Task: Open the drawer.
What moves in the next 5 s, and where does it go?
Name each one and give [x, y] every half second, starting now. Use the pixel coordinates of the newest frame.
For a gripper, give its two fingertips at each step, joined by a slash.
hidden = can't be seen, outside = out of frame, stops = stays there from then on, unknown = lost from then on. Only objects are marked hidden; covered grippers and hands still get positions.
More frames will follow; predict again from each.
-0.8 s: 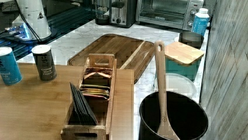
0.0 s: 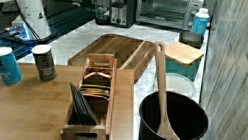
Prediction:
black robot gripper: outside outside outside [96, 39]/[103, 31] [93, 44]/[99, 37] [82, 54]/[91, 46] [72, 63]/[83, 54] [68, 68]/[80, 59] [70, 70]/[82, 62] [71, 73]/[84, 65] [75, 67]/[86, 60]

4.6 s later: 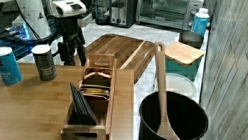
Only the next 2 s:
wooden drawer: hidden hidden [71, 67] [72, 63] [75, 57]
black robot gripper: [72, 73]/[84, 66] [76, 65]/[86, 59] [80, 58]/[88, 52] [84, 50]/[90, 45] [86, 42]/[92, 38]

